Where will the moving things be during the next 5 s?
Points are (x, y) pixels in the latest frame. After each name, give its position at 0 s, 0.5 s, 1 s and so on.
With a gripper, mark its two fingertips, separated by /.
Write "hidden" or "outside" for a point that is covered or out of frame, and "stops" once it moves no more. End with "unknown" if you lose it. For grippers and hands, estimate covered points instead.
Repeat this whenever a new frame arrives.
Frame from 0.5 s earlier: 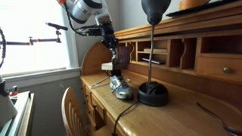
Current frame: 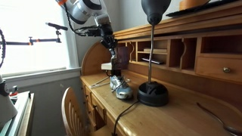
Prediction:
purple paperback book: (121, 58) (121, 58) (121, 58) (121, 59) (120, 59) (119, 59) (118, 60) (117, 61) stops
gripper: (115, 55)/(115, 55) (115, 55)/(115, 55) (115, 55)/(115, 55) (112, 55)/(117, 55) (109, 54)/(118, 52) (108, 51)/(117, 49) (107, 49)/(115, 47) (108, 49)/(113, 46) (107, 50)/(108, 47) (102, 47)/(102, 46) (98, 42)/(97, 43)

